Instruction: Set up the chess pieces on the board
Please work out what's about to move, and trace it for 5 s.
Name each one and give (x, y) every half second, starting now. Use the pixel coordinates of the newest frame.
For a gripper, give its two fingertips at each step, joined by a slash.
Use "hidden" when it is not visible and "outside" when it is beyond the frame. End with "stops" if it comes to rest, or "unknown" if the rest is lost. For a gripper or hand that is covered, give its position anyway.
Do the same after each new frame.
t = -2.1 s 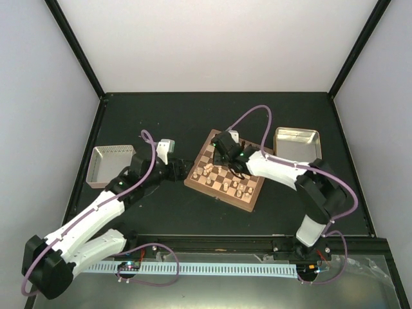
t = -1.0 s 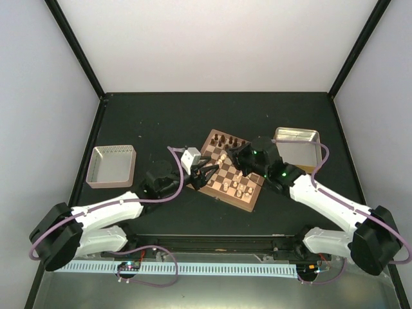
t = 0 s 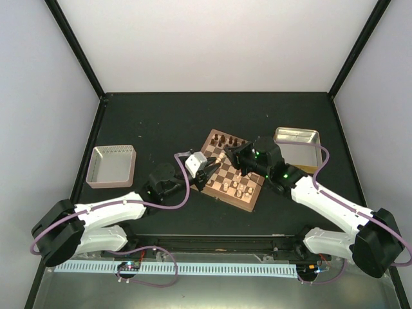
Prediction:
tall light chess piece: (220, 157) (220, 157) (220, 163) (213, 176) hidden (217, 184) (217, 184) (217, 184) (217, 184) hidden hidden
left gripper: (217, 158)/(221, 164) (218, 156)/(220, 160) (218, 161)/(219, 165) (213, 178)/(213, 184) (215, 182)/(212, 190) (211, 178)/(208, 186) (201, 170)/(198, 180) (203, 168)/(200, 178) (209, 176)/(206, 185) (219, 183)/(216, 191) (231, 186)/(228, 193)
right gripper: (224, 148)/(227, 154) (225, 148)/(228, 155) (247, 146)/(247, 156) (262, 146)/(257, 162) (266, 149)/(259, 165) (266, 149)/(259, 165) (266, 149)/(259, 165) (265, 149)/(258, 165) (266, 149)/(259, 165) (270, 151)/(263, 166) (275, 152)/(267, 168)

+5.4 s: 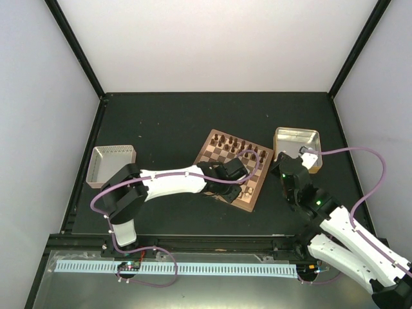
tall light chess piece: hidden hidden hidden hidden (223, 162) (223, 161) (227, 165) (227, 171) (225, 173) hidden hidden
left gripper: (242, 189)/(238, 194) (242, 189)/(238, 194) (237, 176)/(235, 181) (230, 168)/(230, 172) (227, 165)/(228, 168) (225, 161)/(226, 164) (228, 166)/(230, 170) (228, 171)/(231, 176) (227, 170)/(230, 181) (211, 162)/(211, 177) (184, 151)/(181, 169)
right gripper: (279, 154)/(271, 169) (279, 154)/(271, 169) (276, 153)/(268, 169) (254, 152)/(251, 165) (227, 152)/(230, 160) (221, 152)/(225, 160) (224, 157)/(228, 164) (228, 164)/(230, 169) (229, 168)/(229, 172) (224, 172)/(227, 176) (218, 180)/(223, 184)

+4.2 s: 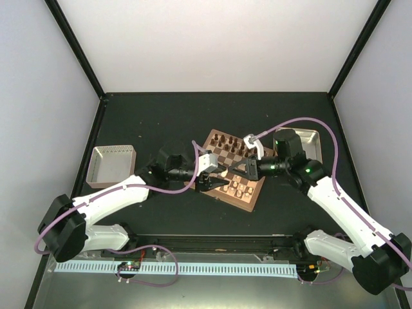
tall light chess piece: (225, 173) hidden hidden hidden hidden hidden (217, 184) stops
left gripper: (227, 168)/(230, 182) (200, 158)/(199, 174) (182, 151)/(179, 169) (178, 151)/(178, 170) (180, 152)/(179, 170) (180, 152)/(179, 170) (182, 153)/(180, 171) (182, 153)/(181, 171) (184, 154)/(182, 171) (191, 157)/(188, 172) (203, 157)/(200, 168)
right gripper: (229, 168)/(229, 171) (222, 175)/(226, 179) (215, 182)/(220, 187) (210, 185)/(216, 191) (214, 183)/(220, 189) (223, 176)/(229, 179) (234, 174)/(241, 176) (236, 178)/(243, 179) (235, 178)/(242, 180) (234, 176)/(241, 177) (229, 168)/(234, 169)

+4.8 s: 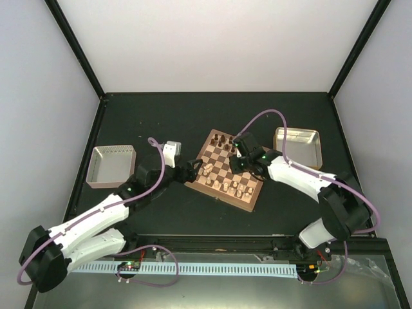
light wooden pawn: hidden hidden (216, 148) (214, 149) (213, 150) (216, 150) (219, 156) (212, 162) (210, 162) stops
left gripper: (202, 160)/(198, 169) (206, 152)/(204, 165) (210, 144)/(209, 160) (211, 142)/(210, 156) (213, 141)/(211, 152) (214, 146)/(213, 151) (213, 143)/(211, 148) (213, 154)/(212, 158) (211, 159)/(209, 163) stops
right gripper: (232, 171)/(238, 173) (224, 160)/(226, 163) (216, 149)/(215, 153) (215, 150)/(214, 153) (214, 151)/(212, 154) (217, 151)/(215, 154) (220, 156)/(218, 160) (214, 161)/(212, 165) (210, 160)/(210, 165) stops

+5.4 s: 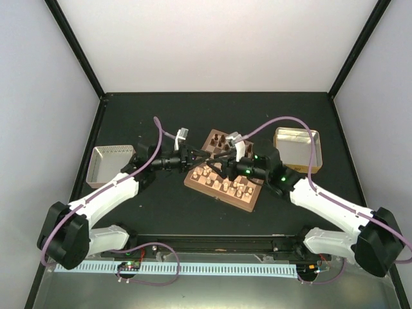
light wooden pawn: (210, 158) (208, 149) (207, 147) (215, 152) (226, 158) hidden (229, 175) (229, 177) (228, 181) stops
left gripper: (210, 154)/(209, 158) (210, 145)/(208, 150) (209, 142)/(207, 149) (199, 143)/(197, 150) (187, 143)/(184, 151) (189, 141)/(185, 149) (188, 138)/(185, 148) stops
right gripper: (213, 156)/(207, 163) (211, 149)/(212, 155) (210, 147)/(209, 151) (218, 151)/(217, 156) (228, 157)/(229, 162) (226, 163)/(231, 163) (227, 173)/(232, 173) (227, 176)/(232, 175) (227, 179)/(231, 179) (224, 179)/(232, 178) (238, 166)/(247, 167)

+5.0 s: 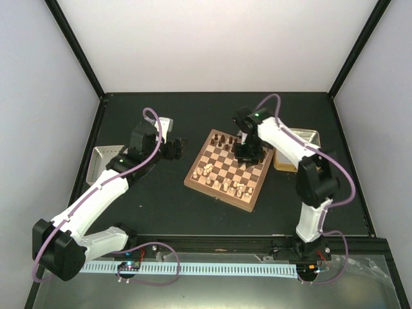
light wooden chess piece: (235, 184) (235, 184) (235, 184) (237, 186) (237, 186) (237, 186) (237, 186) (235, 178) (230, 163) (224, 154) (221, 151)
left gripper: (186, 139)/(183, 149) (189, 141)/(185, 151) (191, 143)/(187, 152) (191, 144)/(187, 152) (191, 144)/(187, 152) (190, 144)/(187, 152) (190, 144)/(186, 152) (190, 144)/(186, 152) (191, 152)/(187, 161) (205, 159)/(200, 167) (220, 158)/(216, 165)
right gripper: (239, 165)/(248, 166) (239, 174)/(248, 175) (239, 182)/(248, 183) (238, 180)/(247, 181) (237, 176)/(246, 176) (232, 181)/(241, 180) (233, 184)/(241, 182) (232, 176)/(237, 175) (227, 160)/(232, 161) (223, 149)/(227, 152) (220, 146)/(224, 150)

